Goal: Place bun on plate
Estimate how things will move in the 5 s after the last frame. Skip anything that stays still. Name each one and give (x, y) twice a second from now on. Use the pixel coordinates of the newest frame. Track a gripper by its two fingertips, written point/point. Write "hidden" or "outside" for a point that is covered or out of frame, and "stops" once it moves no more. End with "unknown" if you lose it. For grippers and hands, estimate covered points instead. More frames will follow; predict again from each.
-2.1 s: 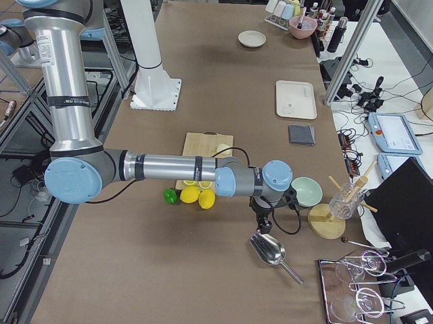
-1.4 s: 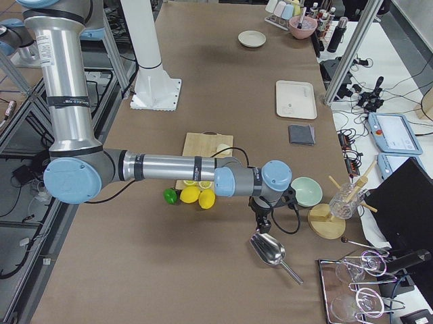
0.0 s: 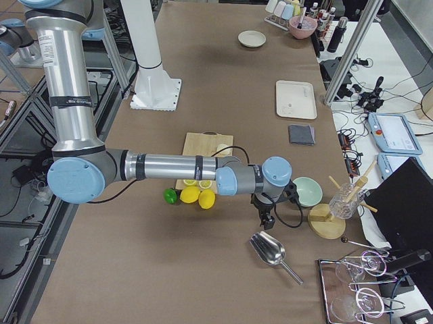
robot's left gripper: outside/(250, 2) outside/(249, 2) outside/(249, 3) (253, 8)/(251, 13) (250, 20)/(250, 25) (249, 24)/(249, 29) (249, 27)/(249, 31) (249, 28)/(249, 32) (250, 30)/(250, 33) stops
robot's right gripper: (253, 203)/(262, 225) (253, 204)/(261, 225) (252, 204)/(260, 225) (250, 207)/(259, 228) (246, 206)/(255, 227) stops

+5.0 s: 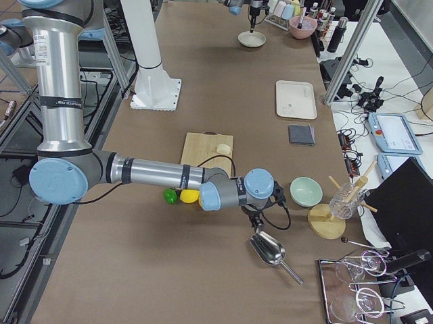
round cream plate: (252, 39) (257, 41) (257, 51) (250, 80) (246, 85) (243, 88) (240, 92) (239, 95) stops
small pale bun: (224, 149) (224, 149) (224, 149) hidden hidden hidden (224, 149) (224, 149) (224, 149) (225, 149) (231, 130)
robot's left gripper: (250, 32)/(250, 32) (251, 32)/(251, 33) (254, 41)/(255, 41) (244, 70)/(244, 70) (238, 81)/(238, 82) (235, 83)/(235, 84) (235, 84)/(235, 84) (234, 83)/(235, 84) (234, 81)/(236, 85) (234, 81)/(236, 85) (237, 73)/(239, 76)
robot's right gripper: (244, 204)/(254, 225) (246, 202)/(255, 223) (251, 188)/(259, 208) (249, 160)/(256, 180) (247, 146)/(253, 164) (240, 136)/(244, 153) (232, 137)/(234, 153) (225, 143)/(226, 157) (223, 144)/(222, 157) (224, 146)/(224, 152) (235, 135)/(235, 137)

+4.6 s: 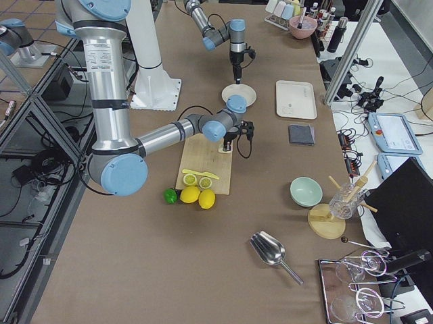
small pale bun: (225, 148) (232, 125) (237, 108) (238, 102) (239, 97) stops
robot's left gripper: (235, 81)/(236, 85) (238, 69)/(240, 72) (243, 46)/(244, 48) (244, 40)/(245, 43) (243, 39)/(244, 42) (242, 39)/(243, 42) (242, 39)/(243, 42) (243, 38)/(244, 41) (250, 25)/(251, 29) (252, 3)/(251, 8) outside/(242, 4)
robot's right gripper: (226, 146)/(226, 150) (237, 129)/(237, 131) (235, 100)/(235, 101) (238, 92)/(238, 93) (239, 92)/(239, 94) (239, 94)/(239, 98) (241, 91)/(241, 98) (245, 86)/(246, 98) (257, 115)/(261, 129) (255, 159)/(263, 176) (253, 189)/(263, 208)

